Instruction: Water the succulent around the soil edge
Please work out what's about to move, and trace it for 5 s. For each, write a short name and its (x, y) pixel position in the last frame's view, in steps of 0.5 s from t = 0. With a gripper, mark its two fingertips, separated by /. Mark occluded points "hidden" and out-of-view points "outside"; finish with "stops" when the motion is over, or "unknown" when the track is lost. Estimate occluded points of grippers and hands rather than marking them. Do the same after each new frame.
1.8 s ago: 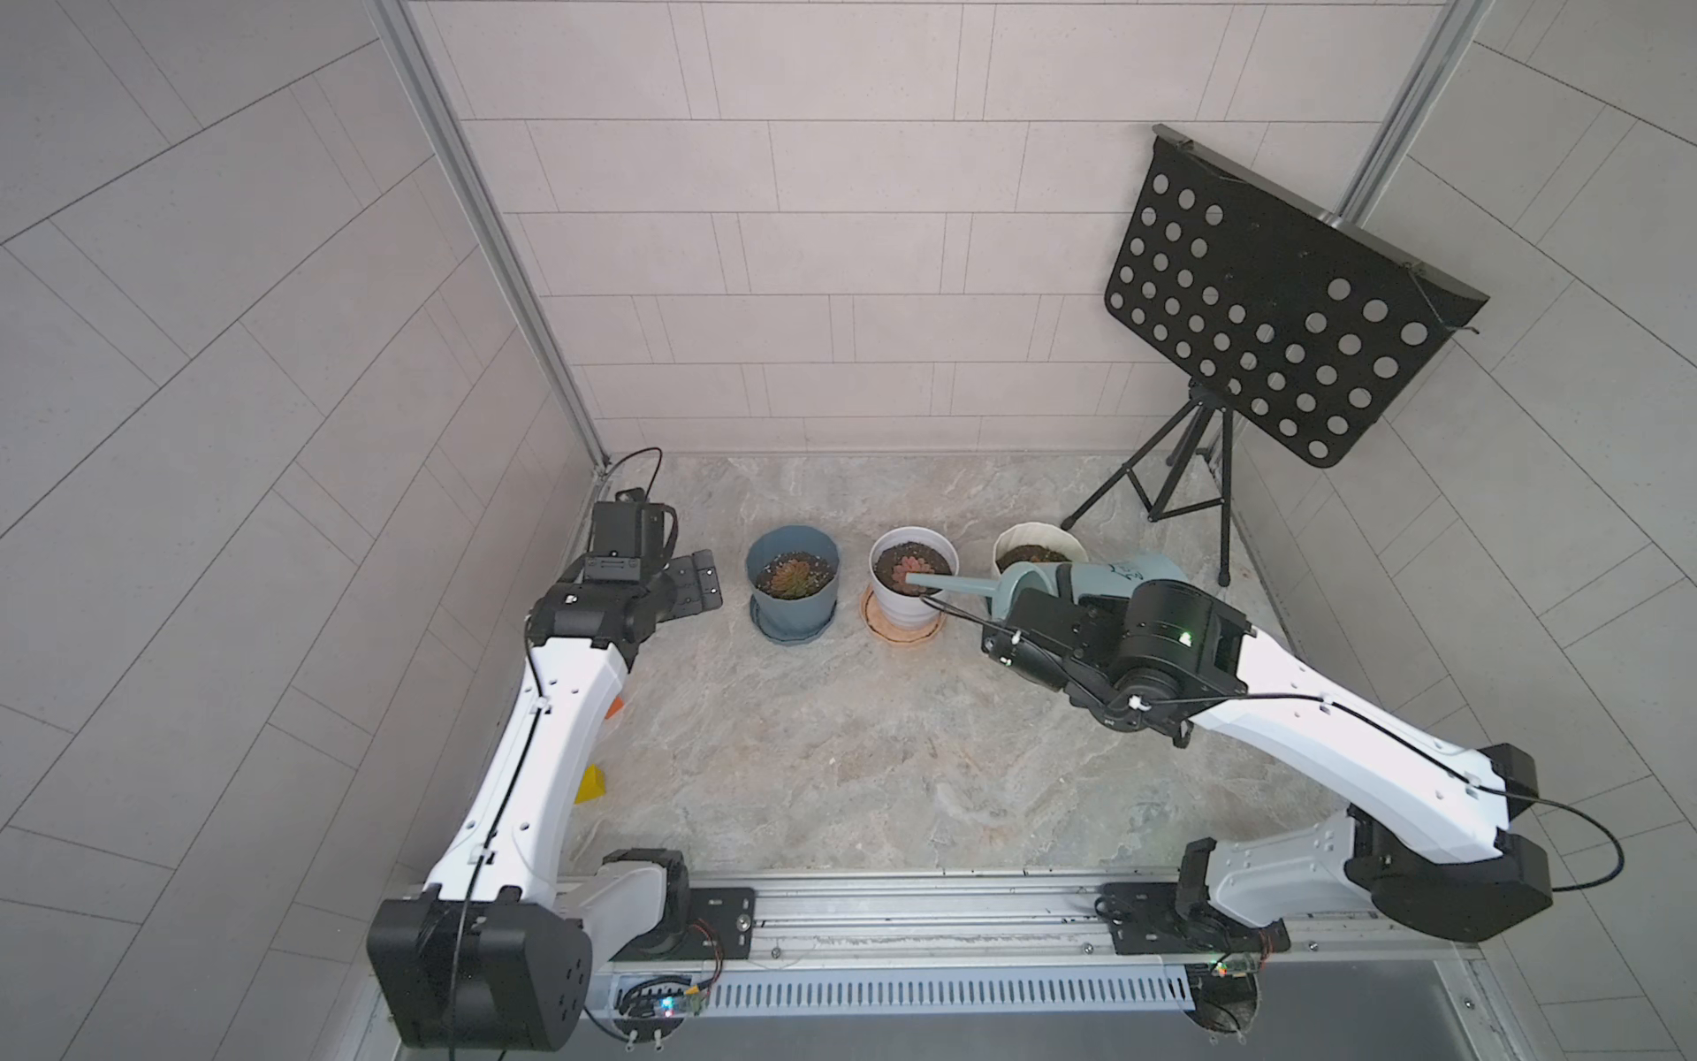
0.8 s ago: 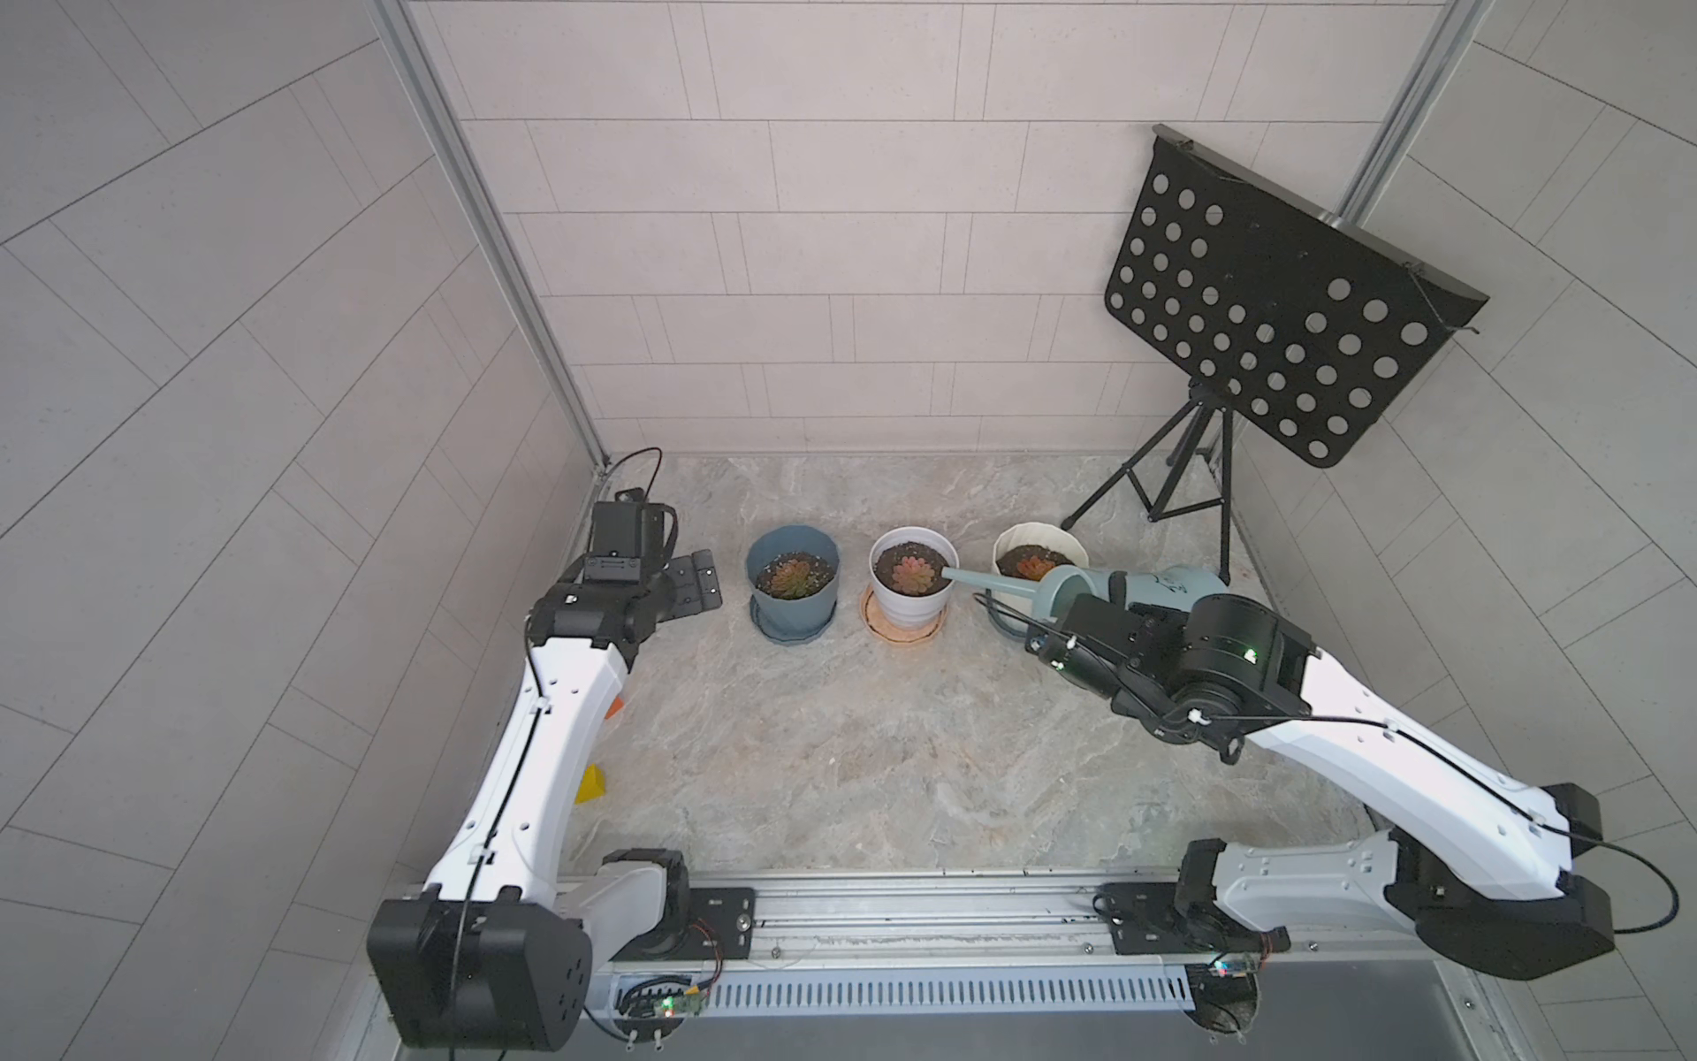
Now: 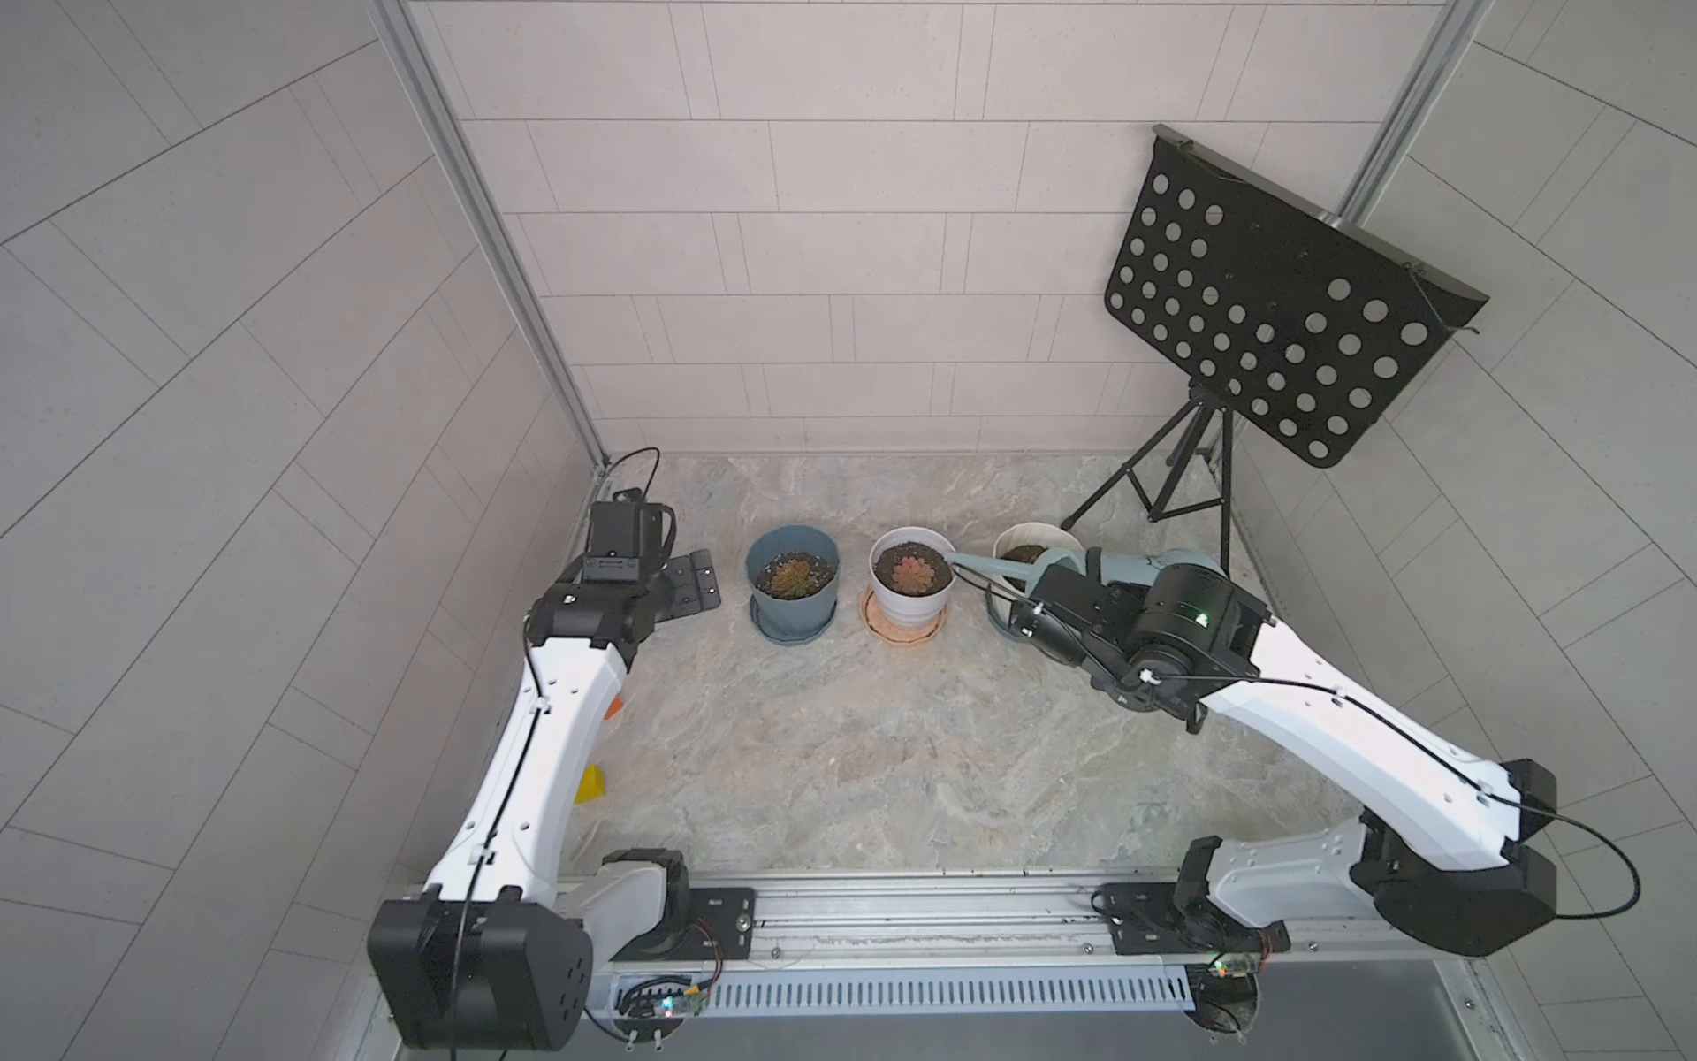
light blue watering can: (1114, 586) (1100, 581) (1082, 575) (1074, 570) (1058, 565) (1016, 609) (977, 634) (960, 650) (950, 662) stops
right gripper: (1103, 615)/(1114, 602) (1087, 605)/(1098, 592) (1069, 597)/(1080, 584) (1065, 590)/(1075, 576) (1095, 586)/(1108, 573) (1077, 644)/(1092, 633) (1025, 697)/(1043, 690) (976, 722)/(994, 721) (948, 729)/(967, 729) (933, 728)/(958, 729) (924, 757)/(1001, 759)

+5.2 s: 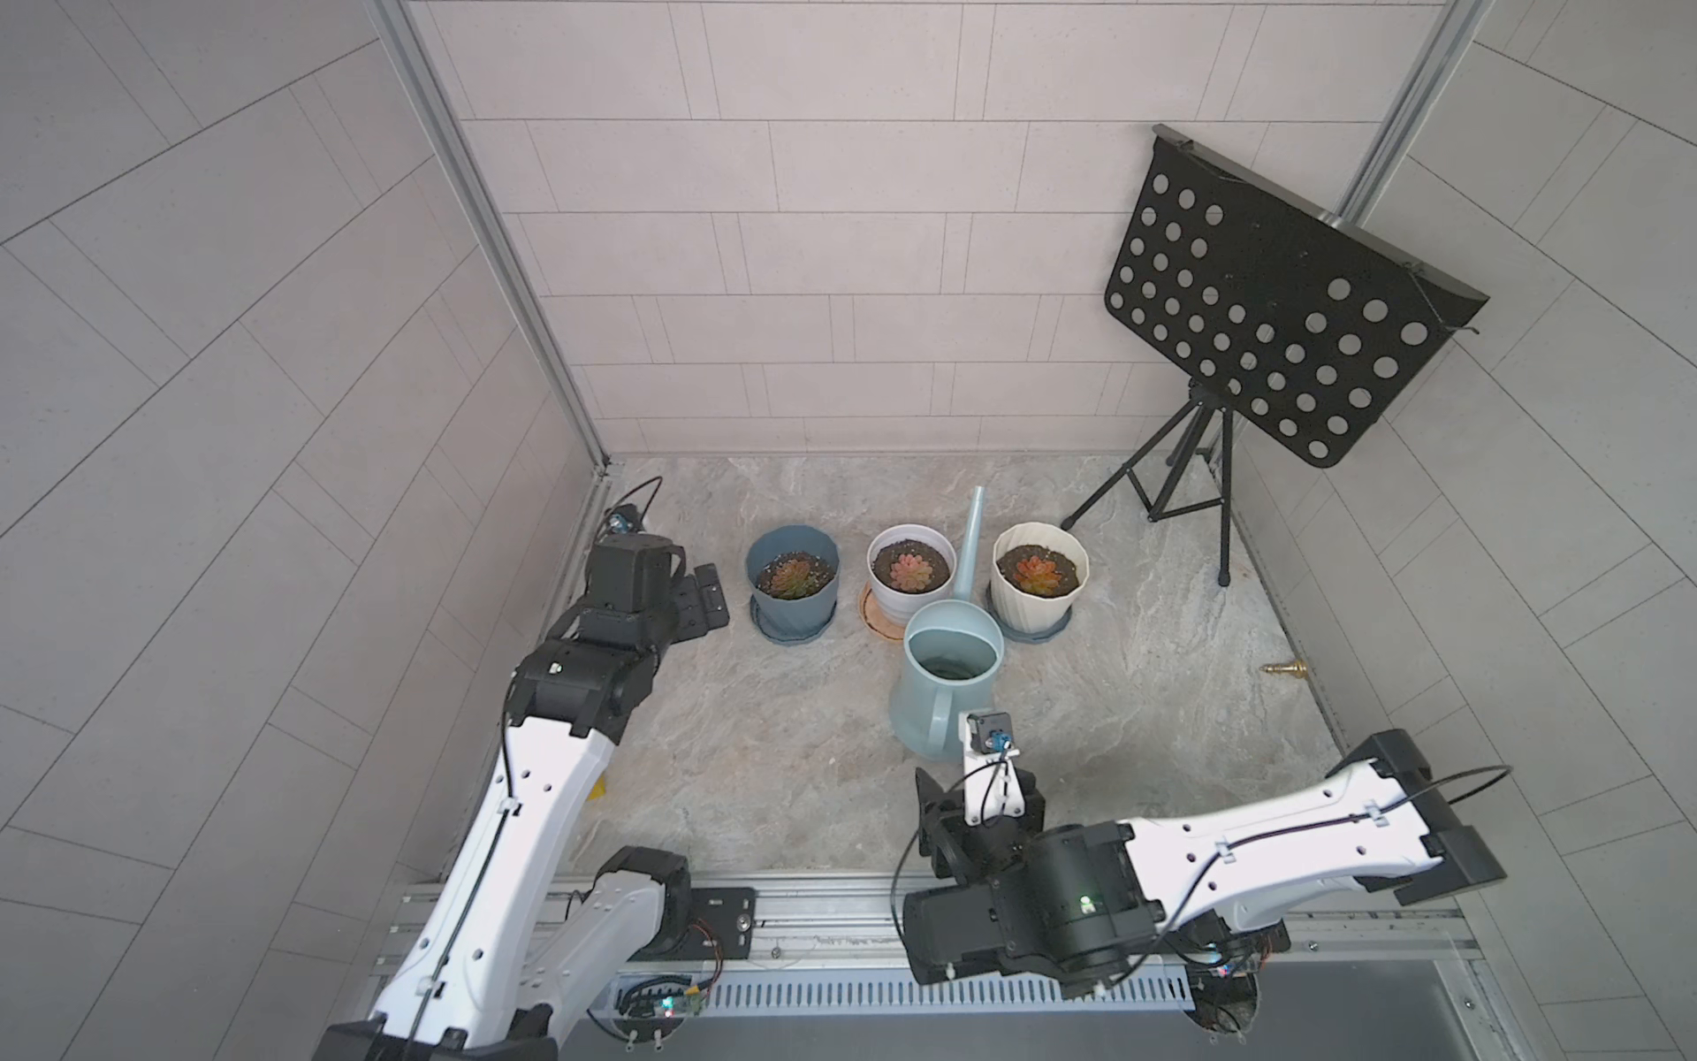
light blue watering can: (949, 663) (949, 663) (949, 663) (949, 663) (949, 663) (949, 663) (949, 674) (904, 576) (727, 518) (624, 537) (631, 597)
left gripper: (615, 592)/(705, 578) (786, 693)/(895, 715) (850, 746)/(967, 769) (882, 725)/(988, 743) (907, 718)/(988, 732) (933, 711)/(955, 716) (931, 724)/(949, 729) (838, 660)/(856, 666) (697, 561)/(715, 568) (604, 572)/(621, 583) (599, 647)/(612, 660)
right gripper: (923, 772)/(1023, 775) (1082, 657)/(1181, 674) (1191, 614)/(1281, 645) (1204, 621)/(1291, 645) (1204, 621)/(1288, 645) (1204, 621)/(1286, 645) (1214, 621)/(1291, 642) (1225, 613)/(1299, 634) (1240, 602)/(1314, 623) (1256, 594)/(1329, 612) (1262, 592)/(1334, 610)

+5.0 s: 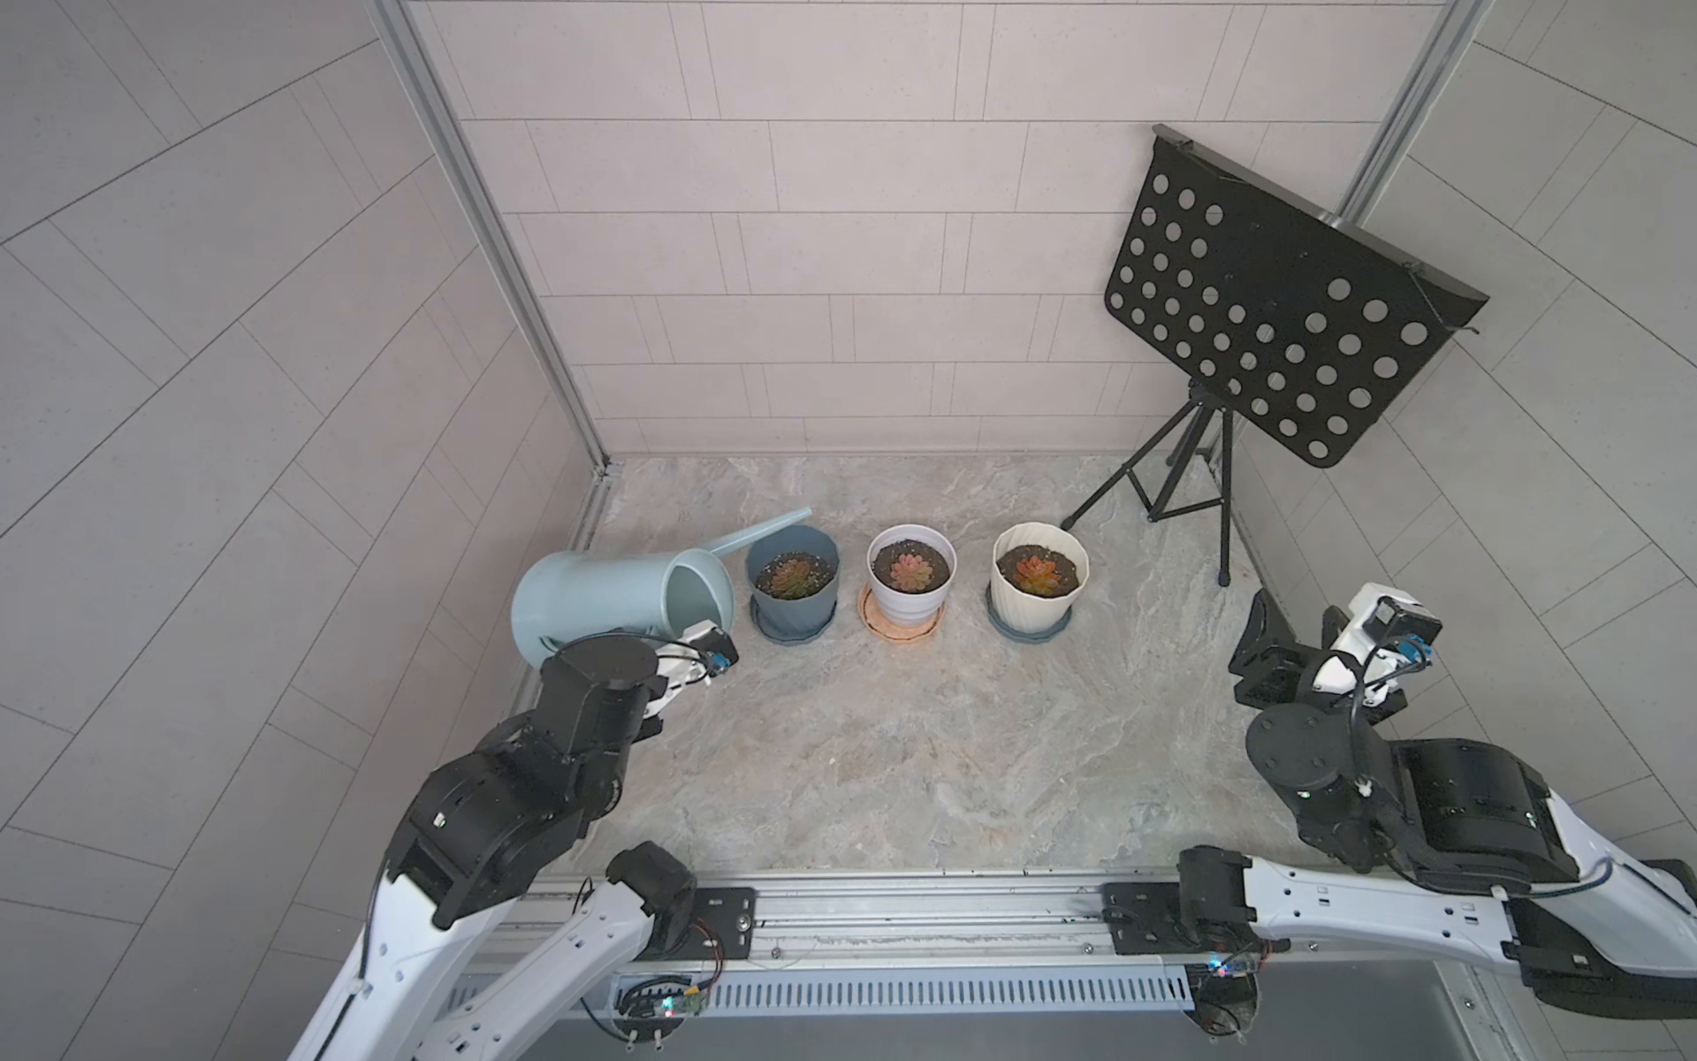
light blue watering can: (631, 597) (631, 615) (644, 613) (657, 600) (665, 590) (663, 581) (655, 576) (647, 573) (632, 577) (621, 590) (606, 597)
left gripper: (599, 647)/(612, 660) (602, 663)/(612, 676) (615, 655)/(626, 668) (633, 640)/(643, 654) (645, 624)/(655, 638) (647, 613)/(658, 626) (644, 605)/(655, 618) (639, 602)/(650, 615) (624, 613)/(634, 626) (608, 630)/(618, 643) (593, 640)/(604, 654)

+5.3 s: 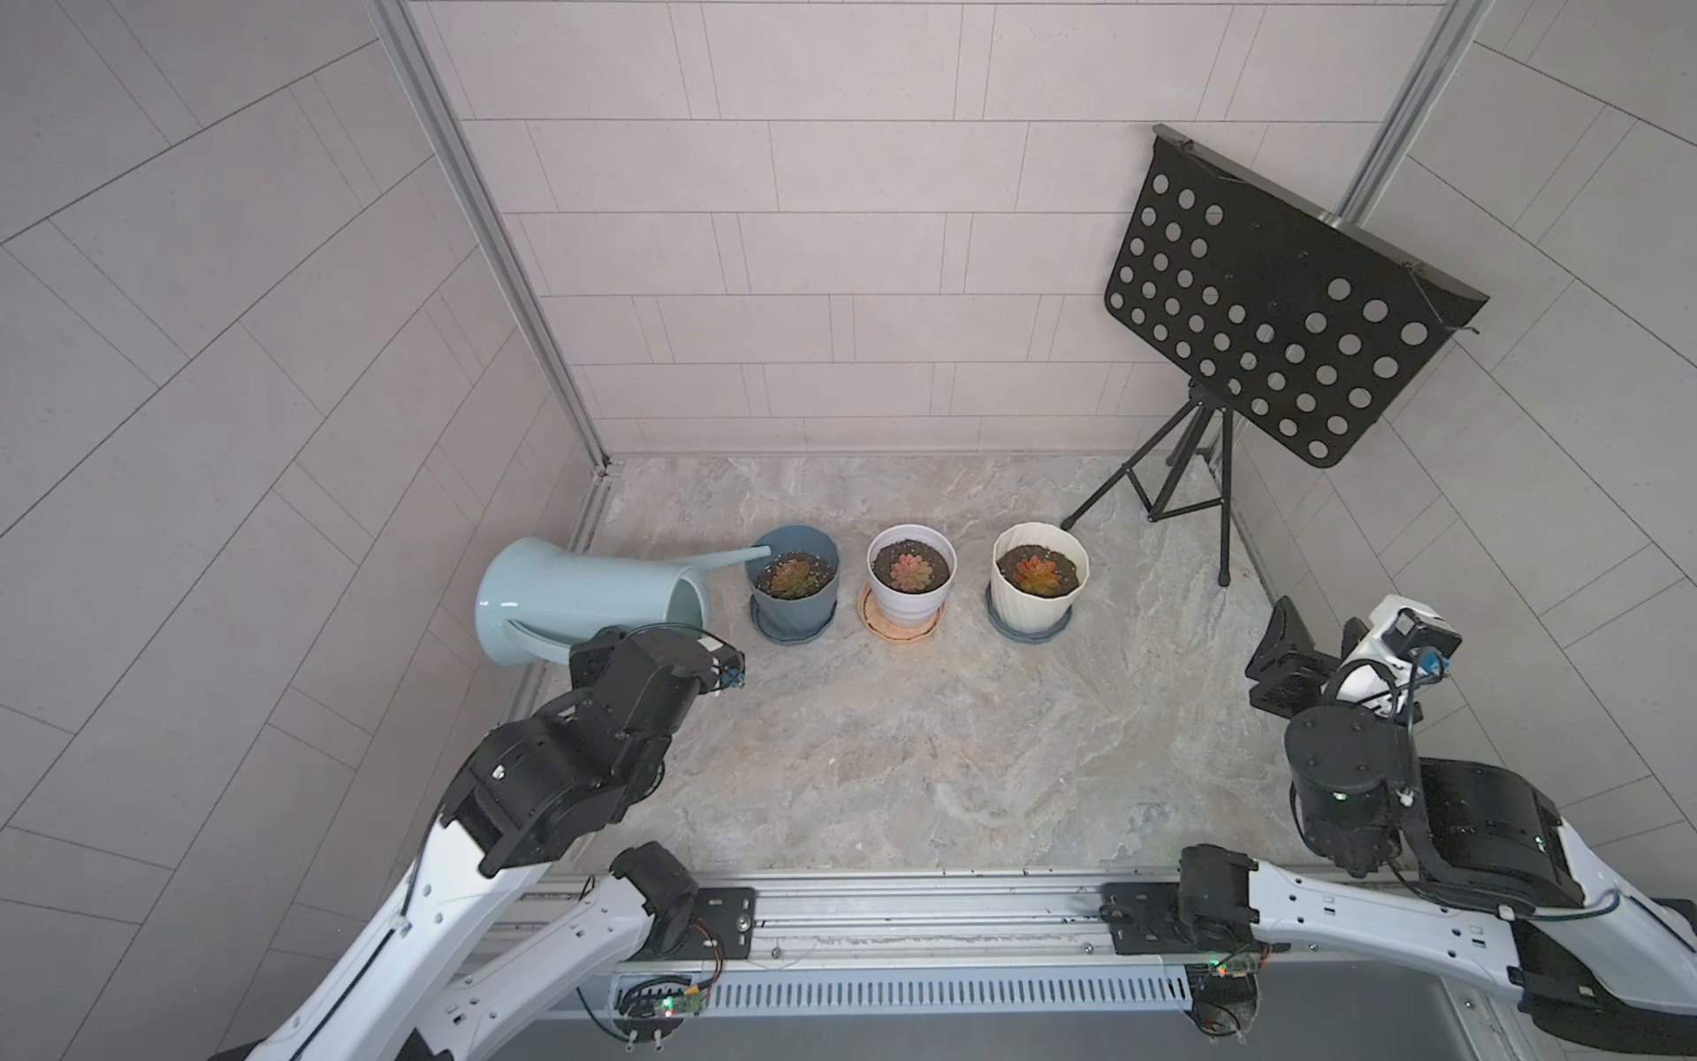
light blue watering can: (597, 602) (586, 614) (578, 626) (581, 628) (588, 627) (605, 618) (623, 607) (649, 590) (663, 576) stops
left gripper: (583, 647)/(594, 660) (569, 663)/(580, 676) (557, 676)/(567, 690) (555, 678)/(566, 691) (557, 676)/(568, 689) (575, 664)/(585, 677) (595, 650)/(606, 664) (627, 632)/(637, 646) (646, 616)/(657, 629) (654, 606)/(665, 620) (660, 598)/(671, 612)

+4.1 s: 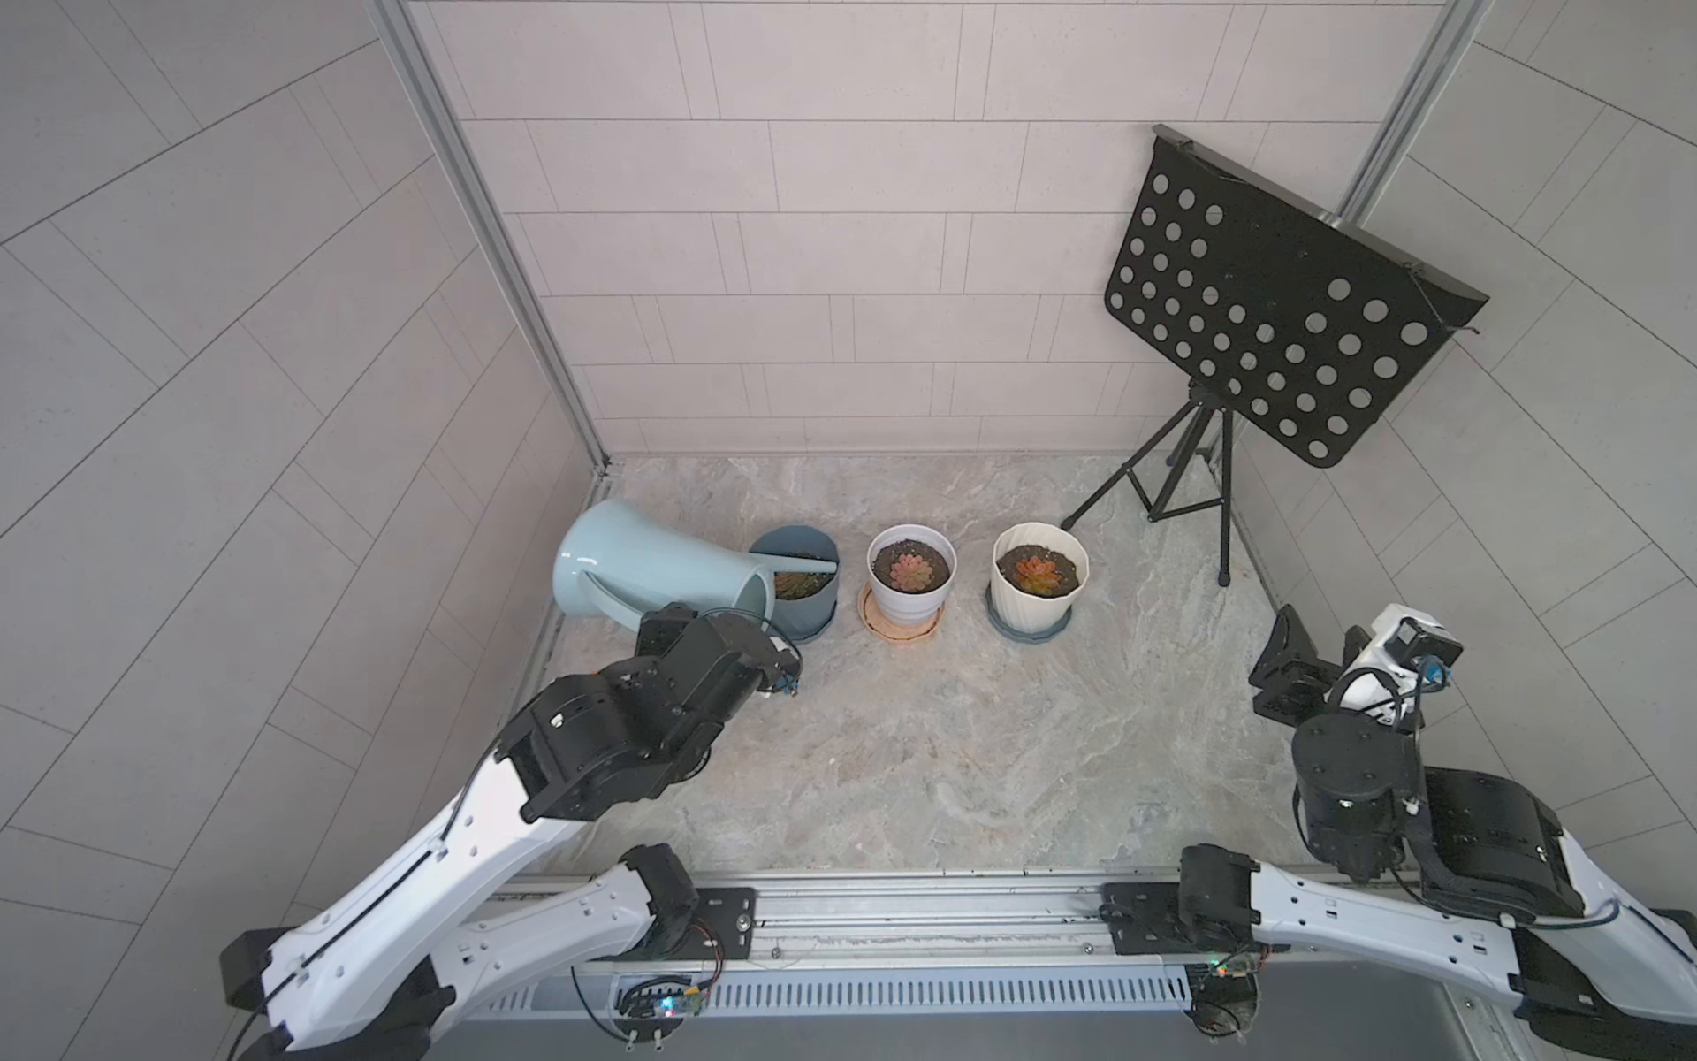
light blue watering can: (666, 573) (668, 568) (670, 564) (669, 558) (659, 555) (651, 552) (733, 545) (870, 599) (908, 627) (947, 655) (965, 658)
left gripper: (650, 613)/(660, 626) (655, 605)/(666, 618) (661, 597)/(672, 610) (661, 590)/(671, 603) (656, 587)/(666, 600) (639, 591)/(649, 604) (685, 593)/(700, 603) (810, 654)/(828, 662) (869, 682)/(888, 688) (928, 710)/(947, 714) (939, 715)/(964, 718)
right gripper: (1289, 605)/(1358, 629) (1293, 605)/(1362, 629) (1298, 605)/(1367, 629) (1304, 605)/(1373, 629) (1305, 605)/(1374, 629) (1305, 605)/(1374, 629) (1312, 602)/(1383, 627) (1321, 600)/(1393, 626) stops

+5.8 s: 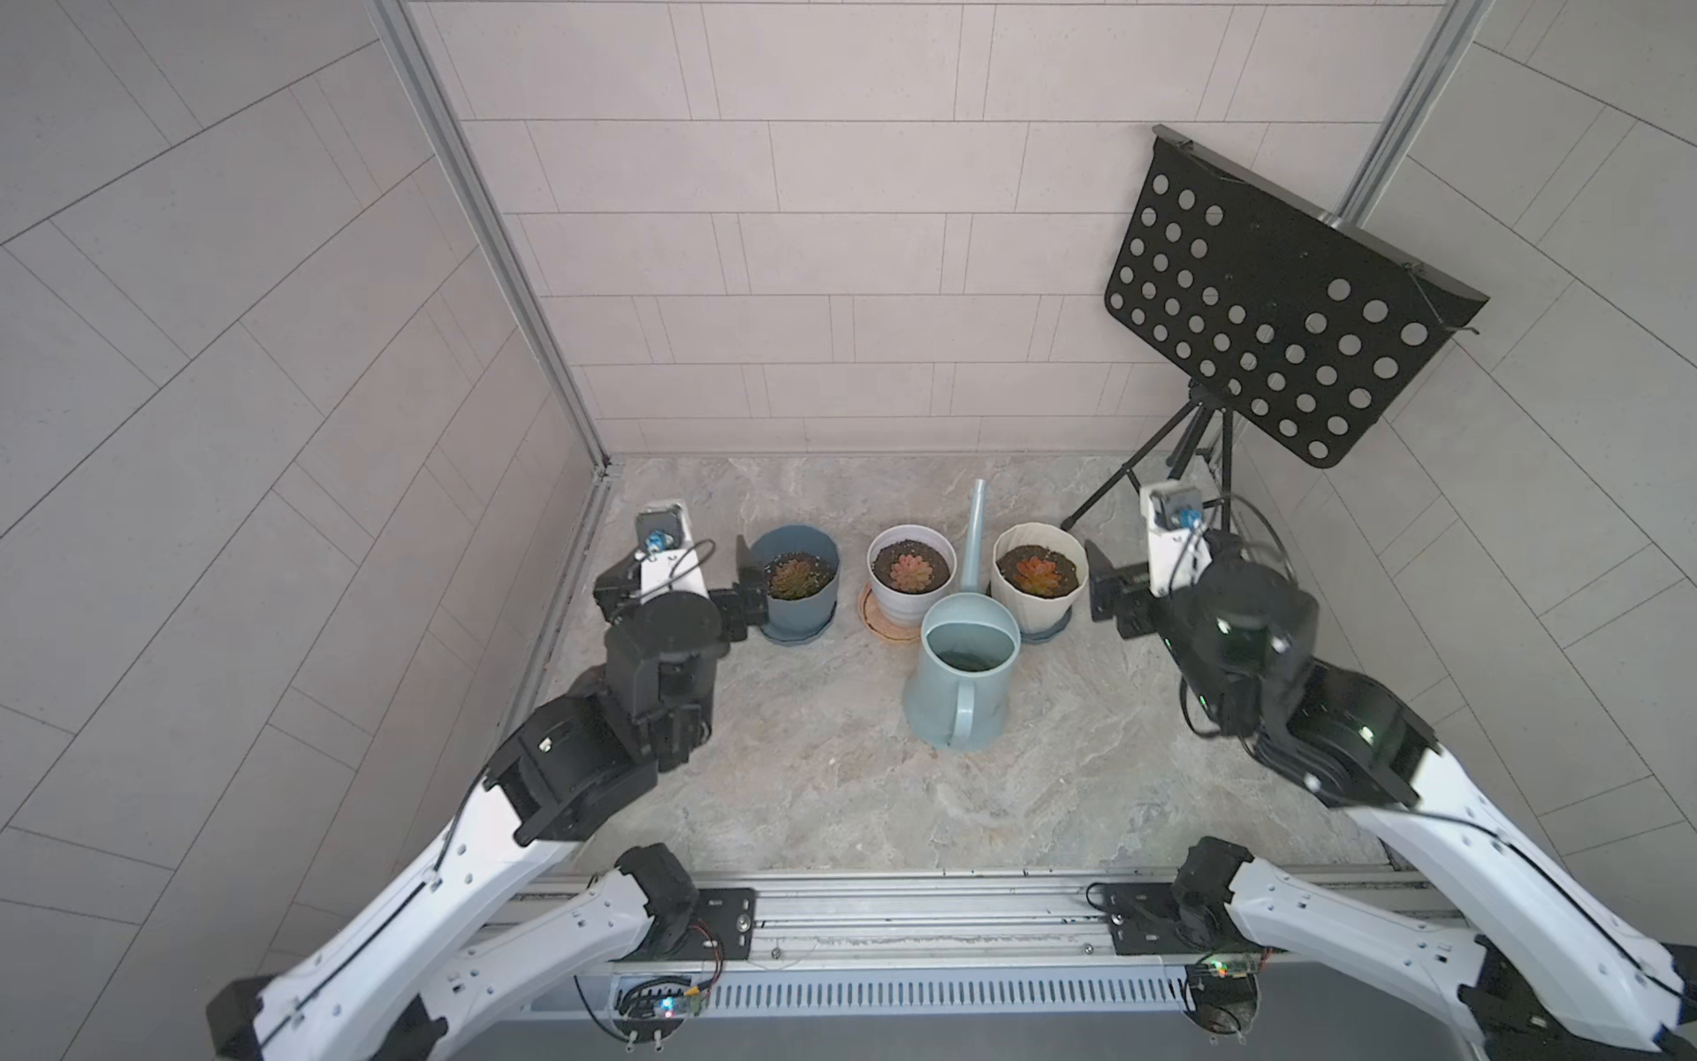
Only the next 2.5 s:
left gripper: (626, 568)/(748, 565) (592, 597)/(694, 575) (600, 612)/(692, 591) (617, 610)/(703, 590) (634, 608)/(715, 589) (649, 619)/(730, 604)
right gripper: (1093, 549)/(1206, 544) (1098, 591)/(1197, 588) (1107, 609)/(1199, 613) (1110, 604)/(1199, 614) stops

